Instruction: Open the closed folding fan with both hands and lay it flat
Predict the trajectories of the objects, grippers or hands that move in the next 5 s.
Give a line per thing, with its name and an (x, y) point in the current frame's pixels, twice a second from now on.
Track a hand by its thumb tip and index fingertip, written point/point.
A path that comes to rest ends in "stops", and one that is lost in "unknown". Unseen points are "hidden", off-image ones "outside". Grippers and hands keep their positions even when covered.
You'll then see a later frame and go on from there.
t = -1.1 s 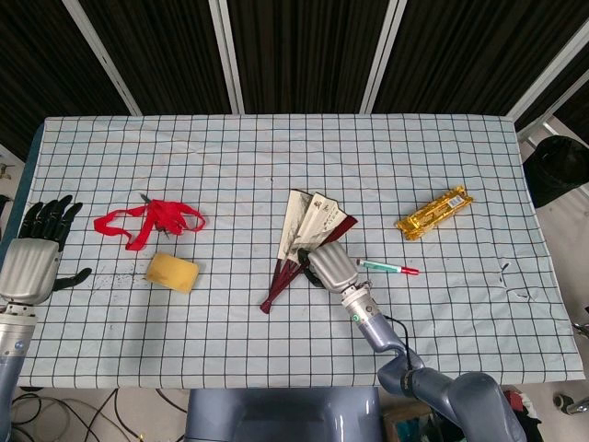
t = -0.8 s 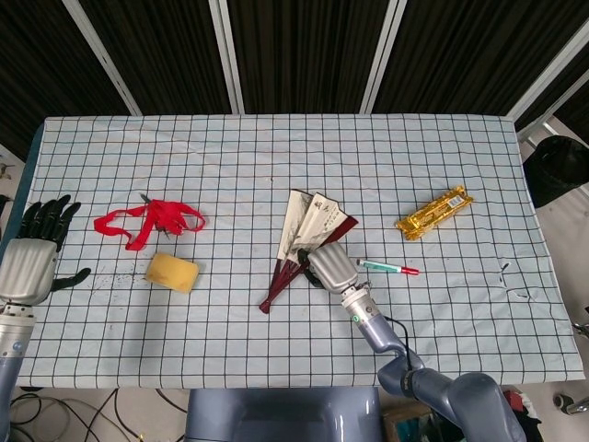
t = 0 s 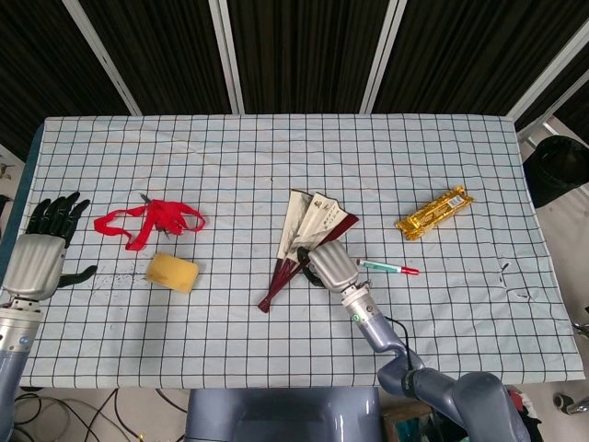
paper folding fan with dark red ribs: (307, 236) (310, 220) (311, 213) (303, 206) (290, 200) (279, 194) (269, 195) (262, 196) (268, 192) (278, 188) (287, 186)
left robot hand: (96, 268)/(88, 202) (115, 262)/(113, 195) (150, 239)/(156, 175) (173, 232)/(180, 178) (193, 230)/(199, 187) (216, 230)/(216, 189) (240, 230)/(232, 190) (255, 223)/(247, 185) (255, 212)/(249, 187) (237, 205)/(234, 191) (214, 199)/(214, 191)
right robot hand: (302, 261)/(304, 253) (302, 243)/(301, 236) (300, 222)/(298, 215) (295, 202)/(293, 196) (285, 187)/(283, 182) (275, 180)/(273, 175) (266, 180)/(263, 175) (261, 184)/(258, 178) (267, 183)/(264, 176) (294, 180)/(291, 174) (331, 179)/(329, 173)

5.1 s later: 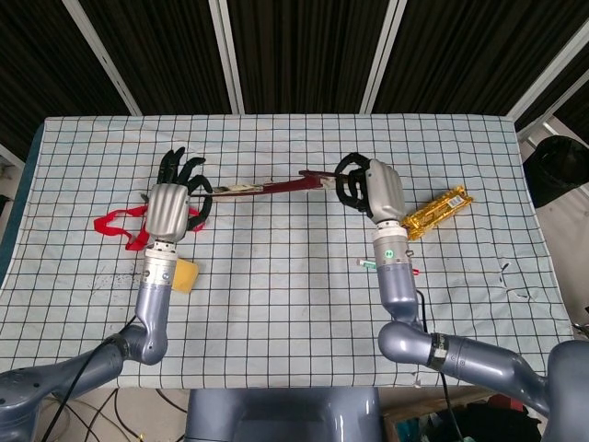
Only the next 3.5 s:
paper folding fan with dark red ribs: (289, 185) (301, 185) (309, 188) (313, 194) (306, 207) (295, 223) (278, 234) (279, 242)
left robot hand: (209, 198)/(210, 192) (203, 193)/(204, 186) (207, 191)/(208, 185) (211, 193)/(212, 187) (209, 208)/(210, 200) (201, 225)/(204, 209) (181, 251)/(181, 233) (152, 269)/(151, 227)
right robot hand: (339, 179)/(337, 172) (367, 180)/(366, 174) (379, 186)/(378, 180) (386, 196)/(385, 190) (388, 220)/(389, 202) (383, 256)/(401, 193) (391, 276)/(406, 213) (396, 290)/(410, 227)

